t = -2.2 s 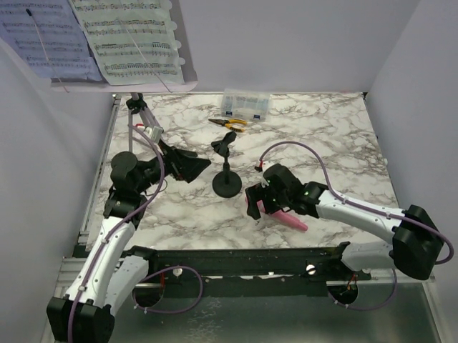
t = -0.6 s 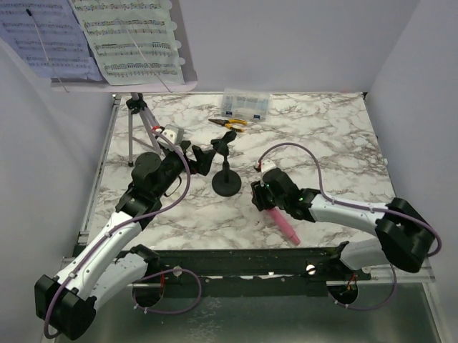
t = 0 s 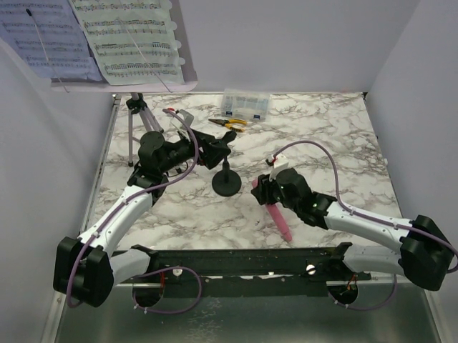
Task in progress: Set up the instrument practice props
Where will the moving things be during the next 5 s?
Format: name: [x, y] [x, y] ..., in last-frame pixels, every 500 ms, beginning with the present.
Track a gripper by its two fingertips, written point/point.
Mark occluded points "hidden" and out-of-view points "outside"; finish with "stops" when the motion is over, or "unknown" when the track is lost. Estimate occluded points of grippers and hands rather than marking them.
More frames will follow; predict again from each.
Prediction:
pink microphone: [271, 210] [274, 208] [275, 201] [270, 165] [272, 157] [271, 153] [258, 140] [244, 127] [234, 120] stops
robot's left gripper: [215, 137]/[230, 149] [218, 140]/[230, 149] [223, 149]/[224, 150] [220, 146]/[228, 153] [217, 131]/[235, 144] [225, 133]/[238, 143] [228, 136]/[233, 140] [228, 136]/[233, 140] [229, 137]/[234, 141] stops
robot's right gripper: [254, 189]/[263, 185] [258, 188]/[267, 184] [262, 182]/[271, 179] [257, 139]/[269, 135] [263, 133]/[274, 130] [261, 131]/[272, 128] [248, 108]/[258, 102] [225, 110]/[232, 98] [226, 118]/[230, 105] [221, 115]/[225, 104] [219, 114]/[222, 104]

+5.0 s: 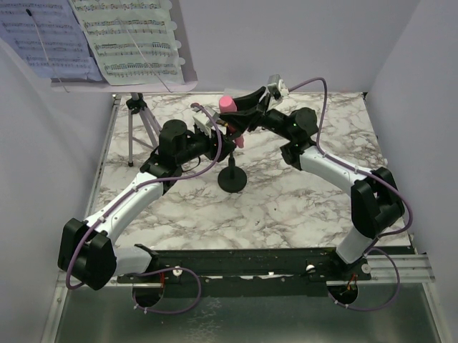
pink microphone: [232, 121] [234, 123] [234, 125] [235, 126] [236, 127] [236, 128] [238, 130] [240, 132] [243, 138] [246, 143] [248, 146]
black microphone stand: [232, 160] [231, 162] [231, 163] [231, 163] [232, 163] [232, 164] [235, 167] [235, 167] [237, 169] [238, 171] [239, 172]
robot's left gripper: [226, 136]/[235, 144] [220, 132]/[236, 144] [210, 131]/[228, 142] [209, 132]/[227, 143] [209, 132]/[226, 143] [210, 133]/[226, 143] [209, 133]/[226, 143] [210, 134]/[226, 143] [210, 134]/[226, 143] [210, 135]/[225, 144] [217, 143]/[234, 152]
robot's right gripper: [219, 114]/[222, 104] [220, 119]/[230, 109] [216, 133]/[231, 124] [219, 136]/[232, 128] [219, 136]/[232, 128] [218, 142]/[235, 132] [221, 144]/[239, 135] [223, 144]/[241, 135] [226, 153]/[243, 145] [229, 153]/[248, 141] [245, 161]/[265, 151]

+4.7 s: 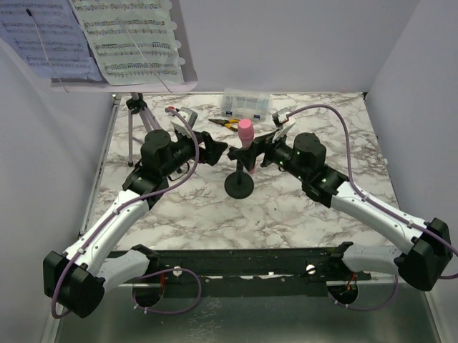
robot's left gripper: [208, 135]/[226, 143] [226, 151]/[237, 158] [231, 157]/[237, 160] [231, 155]/[237, 159] [233, 153]/[237, 156] [219, 150]/[236, 158] [217, 187]/[231, 187] [227, 182]/[238, 182] [231, 174]/[242, 176] [238, 173]/[243, 174] [239, 174]/[243, 176]
robot's right gripper: [235, 150]/[255, 138] [254, 179]/[273, 170] [245, 197]/[256, 188] [236, 190]/[246, 181] [237, 190]/[247, 184] [242, 176]/[258, 162] [241, 163]/[255, 148] [237, 163]/[247, 149] [236, 156]/[241, 148] [238, 157]/[243, 148] [240, 155]/[245, 146]

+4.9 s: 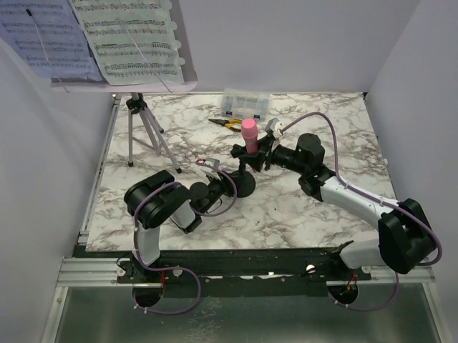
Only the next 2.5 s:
pink microphone: [251, 146] [255, 140] [278, 104] [304, 61] stops
black microphone stand: [242, 171] [248, 171] [268, 137] [291, 95] stops
robot's left gripper: [238, 174]/[243, 175] [226, 176]/[243, 179] [214, 154]/[233, 160] [200, 171]/[219, 181] [184, 173]/[202, 185] [183, 173]/[202, 180]
robot's right gripper: [239, 156]/[244, 147] [242, 152]/[247, 143] [269, 121]/[279, 118] [295, 66]/[306, 66] [295, 65]/[305, 65] [298, 93]/[322, 95]

